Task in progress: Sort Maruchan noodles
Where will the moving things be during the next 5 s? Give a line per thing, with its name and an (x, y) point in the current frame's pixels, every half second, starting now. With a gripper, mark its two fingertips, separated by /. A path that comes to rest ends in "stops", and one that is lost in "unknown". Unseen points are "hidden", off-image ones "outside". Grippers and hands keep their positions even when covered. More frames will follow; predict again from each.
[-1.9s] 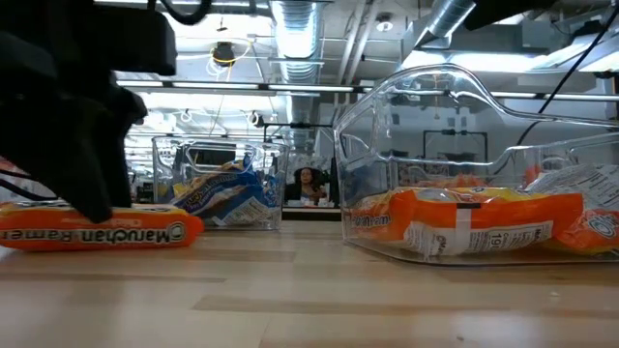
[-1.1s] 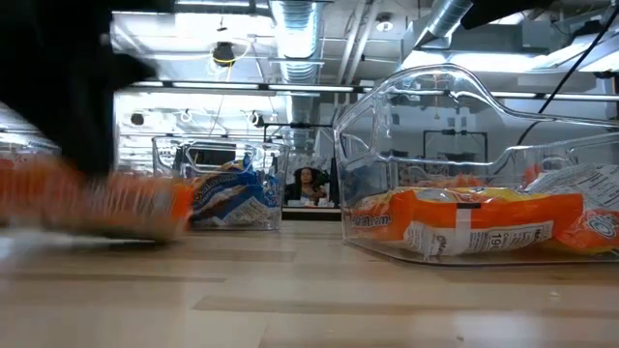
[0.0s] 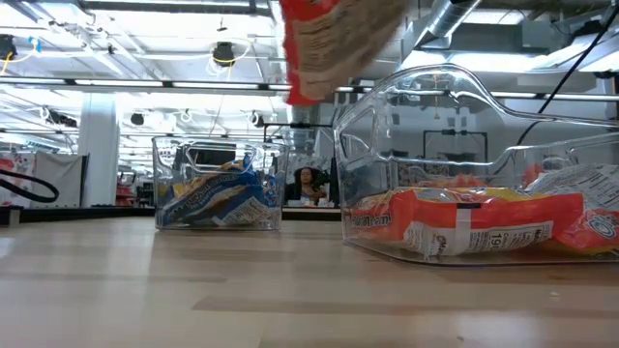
orange Maruchan ramen packet: (346, 29) (392, 53) (445, 124) (457, 121) (469, 118) stops
blue and yellow snack bag: hidden hidden hidden hidden hidden hidden hidden hidden hidden (335, 2) (288, 38)
robot's right gripper: outside/(447, 7) outside/(447, 6) outside outside outside outside outside outside outside outside (263, 31)/(263, 31)

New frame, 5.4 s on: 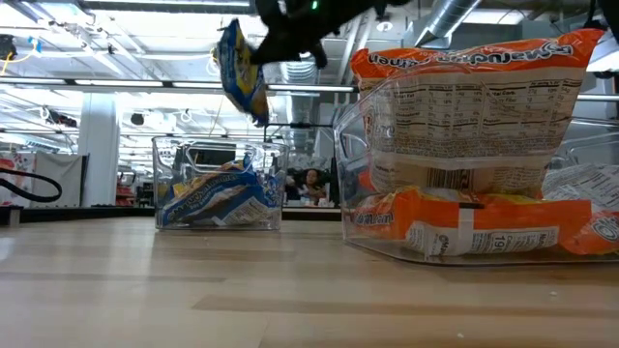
blue and yellow snack bag: (242, 73) (230, 133) (222, 172) stops
robot's left gripper: outside outside outside outside (287, 74)/(287, 74) (184, 101)/(184, 101) (151, 68)/(151, 68) (150, 86)/(150, 86) stops
robot's right gripper: (254, 57)/(254, 57) (246, 94)/(254, 99) (327, 79)/(336, 84) (446, 70)/(446, 73) (477, 90)/(477, 90) (488, 77)/(487, 77) (524, 68)/(523, 69) (502, 38)/(501, 39) (481, 58)/(480, 59) (519, 57)/(517, 58) (539, 70)/(535, 72)

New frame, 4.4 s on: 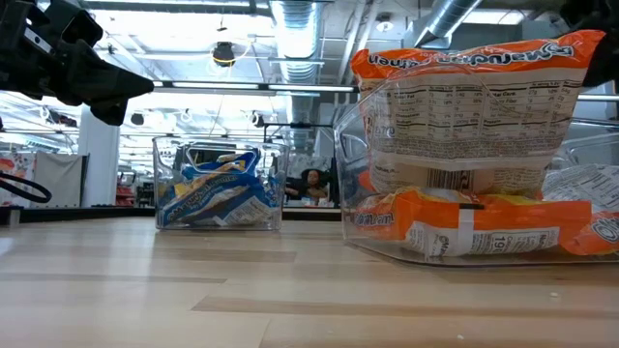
robot's left gripper: (150, 86)/(150, 86) (150, 86)/(150, 86) (150, 86)/(150, 86) (150, 86)/(150, 86) (150, 86)/(150, 86) (150, 86)/(150, 86) (145, 114)/(145, 114) (146, 119)/(146, 119) (143, 113)/(143, 113) (150, 89)/(150, 89) (134, 80)/(134, 80)
robot's right gripper: (515, 55)/(514, 56) (544, 65)/(541, 66) (533, 74)/(528, 77) (534, 72)/(529, 75) (513, 70)/(509, 73) (501, 76)/(498, 79) stops

